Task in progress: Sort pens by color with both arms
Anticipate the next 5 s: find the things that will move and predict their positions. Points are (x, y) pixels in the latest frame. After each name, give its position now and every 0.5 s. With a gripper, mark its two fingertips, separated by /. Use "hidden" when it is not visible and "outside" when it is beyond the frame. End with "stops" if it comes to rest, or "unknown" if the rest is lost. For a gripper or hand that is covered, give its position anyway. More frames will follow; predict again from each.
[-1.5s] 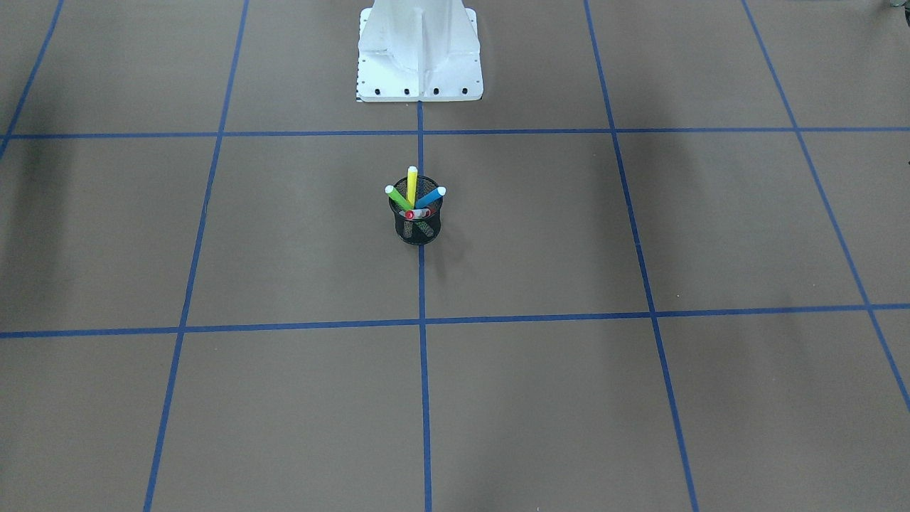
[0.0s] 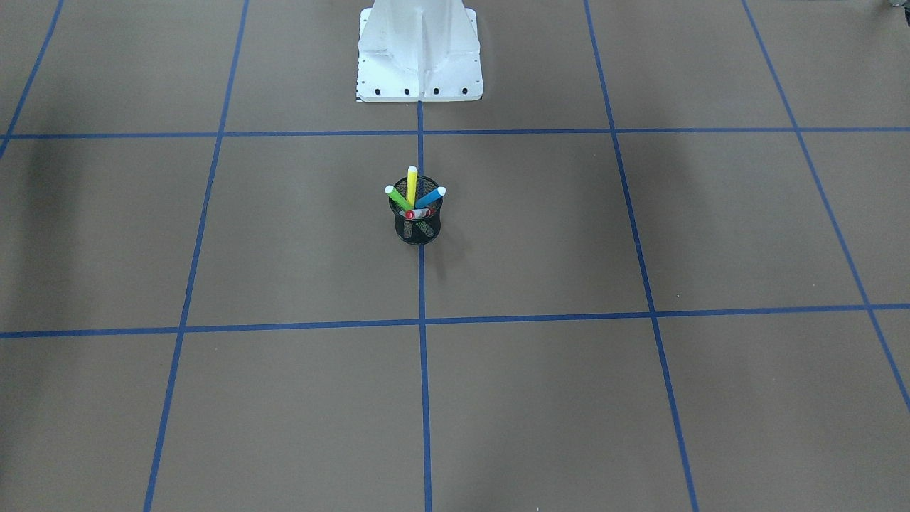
robot's left gripper: outside outside (900, 216)/(837, 194) (763, 226)/(706, 204) (642, 206)/(586, 185) (552, 209)/(500, 187) (492, 216)/(441, 194) (466, 203)/(423, 184) (452, 194)/(426, 181) (449, 189)/(425, 178) (447, 186)/(426, 177)

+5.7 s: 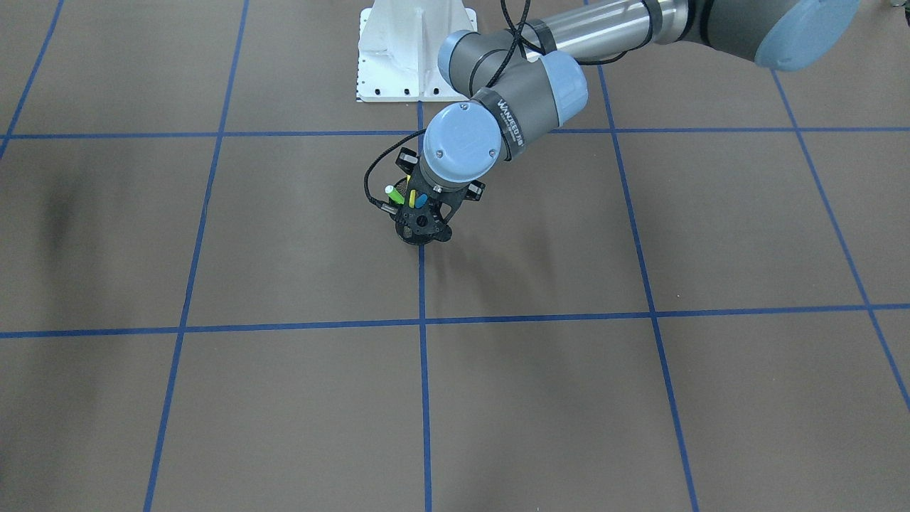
blue pen: (419, 205) (417, 207) (413, 206) (409, 204) (401, 226) (388, 282) (376, 337) (360, 359) (342, 363) (323, 366) (300, 366)
green pen: (409, 208) (409, 208) (408, 214) (407, 221) (407, 225) hidden hidden hidden hidden (397, 228) (397, 228)
yellow pen: (412, 201) (406, 203) (406, 213) (406, 223) (407, 229) hidden hidden hidden hidden (398, 213) (398, 213)
black mesh pen cup: (417, 212) (415, 212) (410, 216) (404, 221) stops
robot's left gripper: (445, 187)/(426, 178) (442, 187)/(429, 181) (433, 178)/(424, 173) (433, 172)/(423, 167) (434, 157)/(423, 151) (422, 180)/(410, 178) (398, 285)/(386, 285) (351, 338)/(339, 339) (345, 331)/(334, 331) (333, 330)/(322, 331) (330, 333)/(314, 333)

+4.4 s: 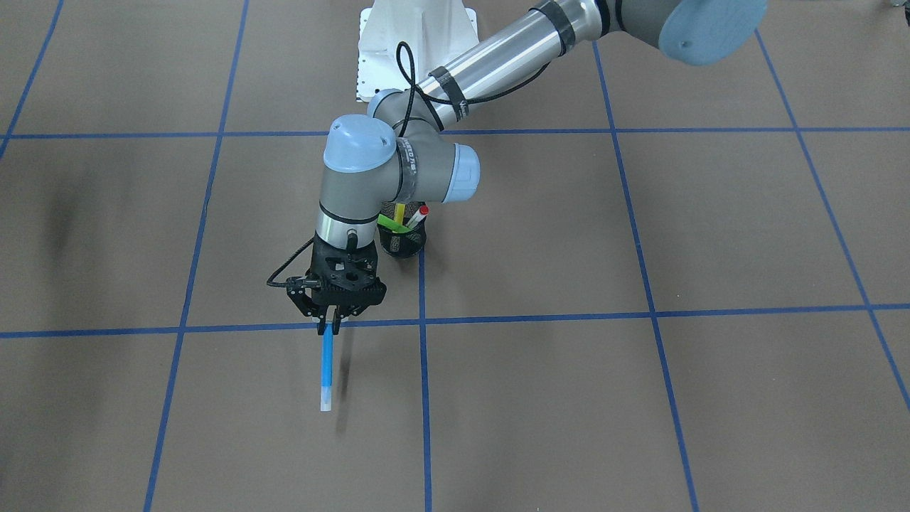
blue pen: (327, 366) (304, 366) (281, 366) (266, 365) (259, 365) (252, 364) stops
robot's left gripper: (335, 330)/(324, 330) (328, 332)/(316, 332) (344, 332)/(298, 331) (347, 314)/(286, 309) (432, 271)/(371, 264) (537, 223)/(479, 211) (612, 203)/(555, 187) (659, 212)/(603, 191) (691, 212)/(636, 190) stops
robot's right gripper: outside outside outside (3, 270)/outside (87, 268)/(21, 288) (186, 252)/(120, 267) (297, 216)/(234, 226) (398, 197)/(336, 201) (468, 200)/(413, 202) (439, 211)/(403, 215) (425, 209)/(410, 211)

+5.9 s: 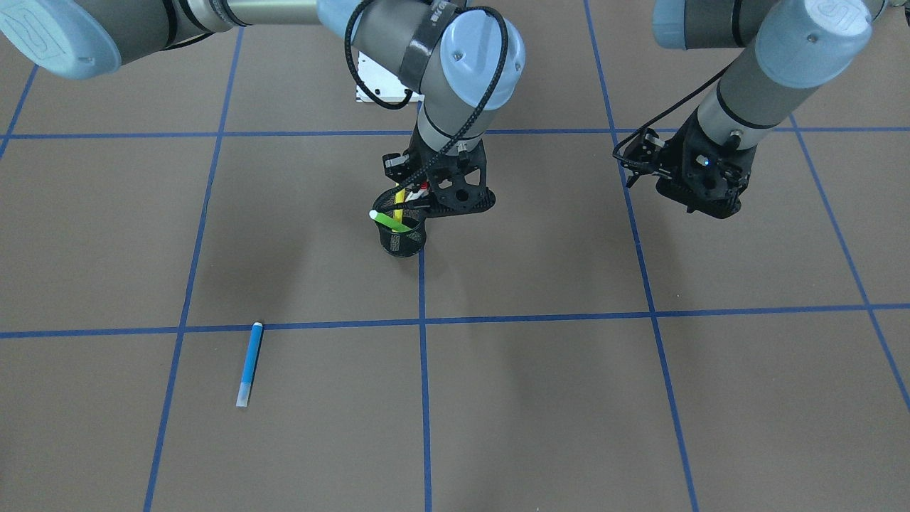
red and white marker: (408, 208) (412, 193) (390, 262) (355, 360) (328, 393) (306, 394) (285, 395) (283, 391) (292, 384) (300, 378) (300, 378)
robot's left gripper: (686, 206)/(631, 183) (681, 204)/(627, 180) (680, 204)/(626, 180) (678, 205)/(624, 181) (675, 206)/(621, 182) (673, 208)/(619, 183) (672, 208)/(618, 183) (671, 207)/(616, 183) (670, 207)/(616, 183) (667, 204)/(612, 181) (642, 195)/(586, 175)
robot's right gripper: (423, 183)/(412, 184) (419, 172)/(406, 172) (396, 229)/(383, 229) (362, 330)/(349, 330) (322, 387)/(309, 386) (290, 393)/(278, 391) (287, 371)/(275, 368) (295, 350)/(282, 348) (304, 343)/(281, 339) (318, 348)/(276, 341) (320, 357)/(264, 350)

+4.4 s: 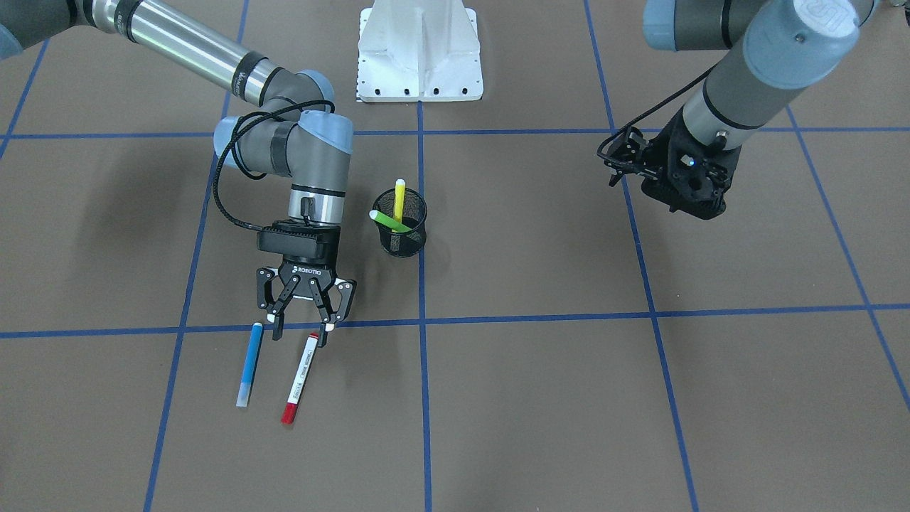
robot's left gripper: (669, 205)/(614, 182) (648, 197)/(593, 176) (595, 180)/(539, 167) (513, 178)/(456, 181) (441, 179)/(387, 197) (406, 189)/(358, 214) (397, 197)/(352, 221) (388, 203)/(361, 217) (387, 206)/(364, 217) (386, 209)/(367, 218) (383, 212)/(372, 217)
robot's right gripper: (315, 346)/(278, 340) (323, 356)/(266, 349) (302, 346)/(241, 345) (219, 312)/(143, 324) (124, 288)/(39, 319) (110, 279)/(23, 313) (105, 278)/(18, 312) stops

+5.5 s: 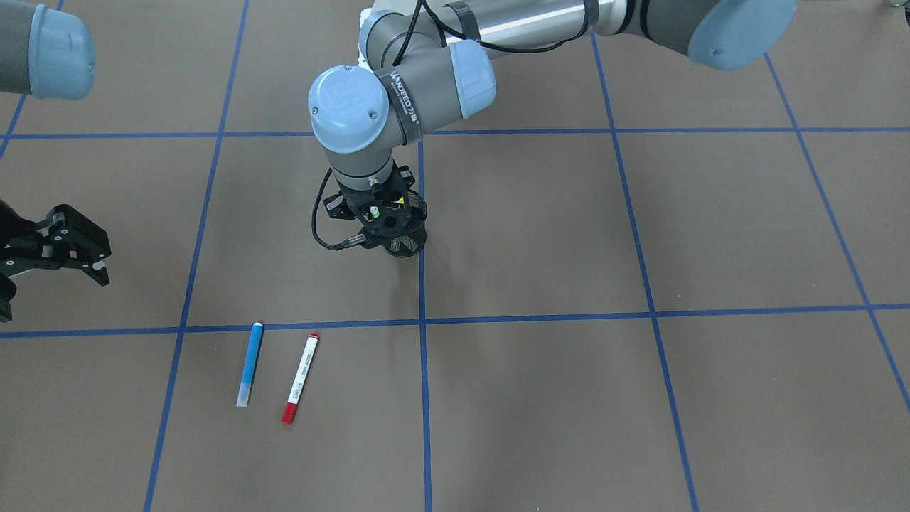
green pen: (395, 225) (395, 219) (396, 217) (398, 218) (399, 219) (395, 262) (388, 336) (380, 402) (374, 392) (368, 382) (364, 375)
robot's left gripper: (382, 209)/(371, 214) (384, 200)/(374, 204) (392, 183)/(382, 187) (396, 147)/(384, 149) (401, 156)/(388, 157) (399, 214)/(386, 212) (390, 308)/(377, 304) (394, 361)/(383, 357) (382, 350)/(372, 346) (377, 342)/(364, 336) (388, 342)/(339, 321)

